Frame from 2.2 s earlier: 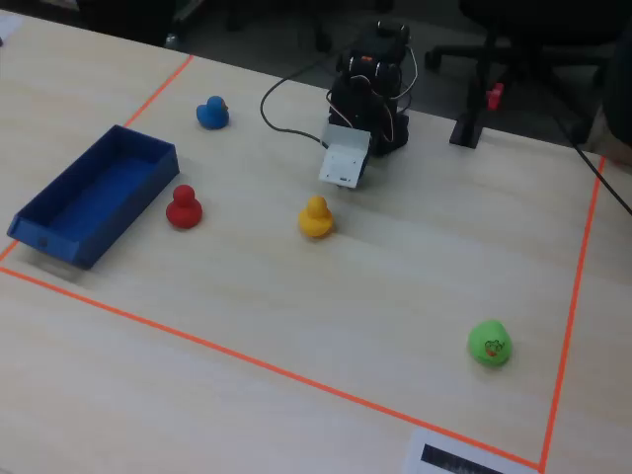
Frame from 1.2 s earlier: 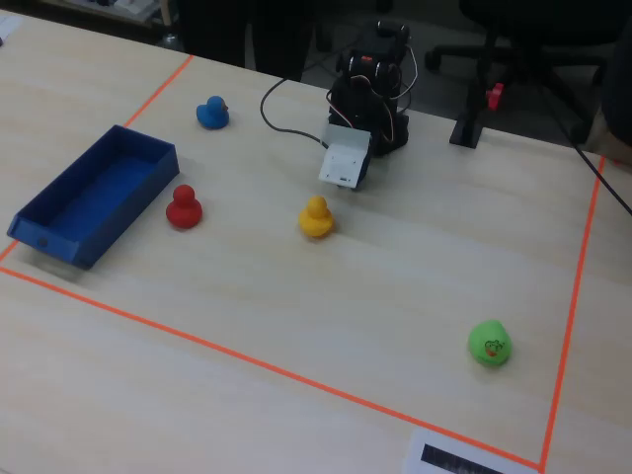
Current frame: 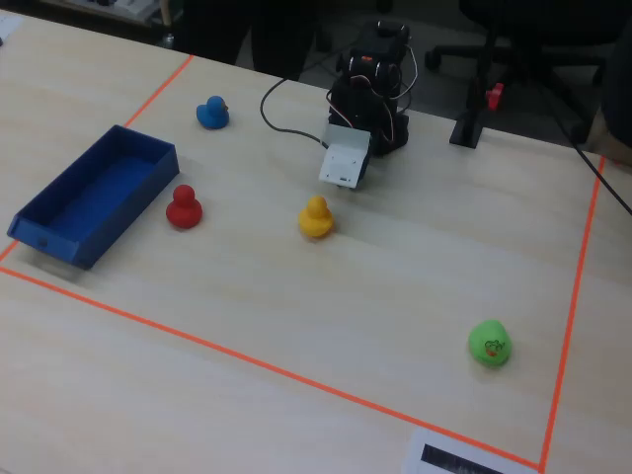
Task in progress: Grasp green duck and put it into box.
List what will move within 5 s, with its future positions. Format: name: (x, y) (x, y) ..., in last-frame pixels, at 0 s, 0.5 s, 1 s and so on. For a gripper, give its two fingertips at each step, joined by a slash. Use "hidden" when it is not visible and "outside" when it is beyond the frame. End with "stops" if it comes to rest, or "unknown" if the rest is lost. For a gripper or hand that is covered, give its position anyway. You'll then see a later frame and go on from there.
gripper: (342, 188)/(346, 189) (351, 185)/(355, 186) (395, 205)/(422, 203) (448, 253)/(471, 249) (487, 287)/(530, 277) (501, 326)/(552, 312) (487, 347)/(537, 336) (487, 355)/(535, 342) (476, 361)/(520, 350) (470, 364)/(514, 354) (467, 361)/(496, 354)

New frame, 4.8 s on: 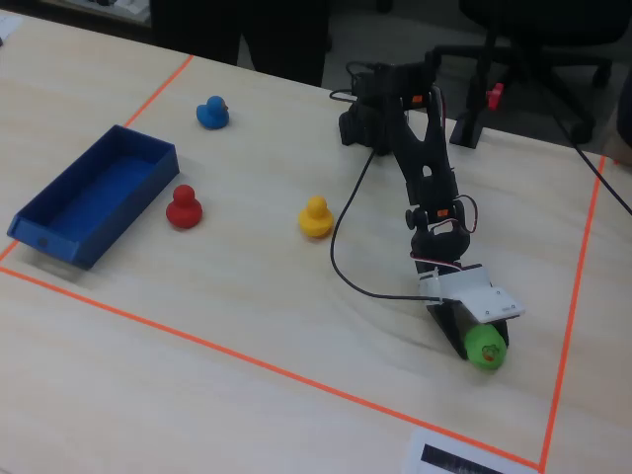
green rubber duck: (486, 346) (467, 331) (394, 272) (238, 166) (115, 99) (111, 132) (106, 166) (104, 180) (114, 196) stops
gripper: (469, 364)/(503, 356) (461, 353)/(477, 349) (394, 287)/(406, 287) (220, 170)/(226, 174) (113, 107)/(113, 111) (115, 144)/(116, 149) (112, 178)/(113, 183) (103, 182)/(105, 192) (95, 170)/(97, 185) (196, 169)/(196, 169) (315, 179)/(315, 179)

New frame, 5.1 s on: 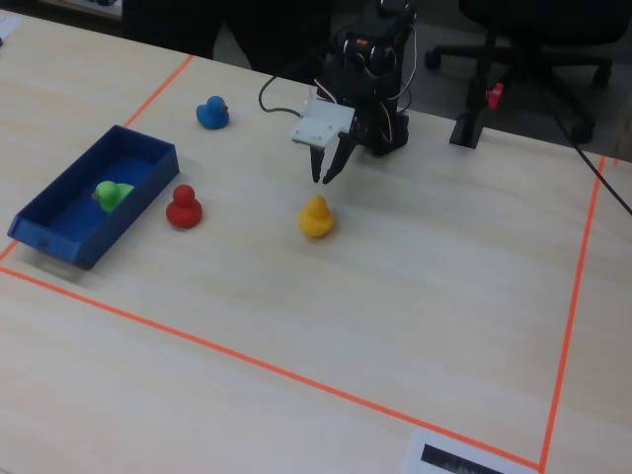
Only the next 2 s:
gripper: (318, 185)/(318, 185) (328, 197)/(328, 197) (339, 193)/(339, 193) (343, 188)/(343, 188) (343, 188)/(343, 188)

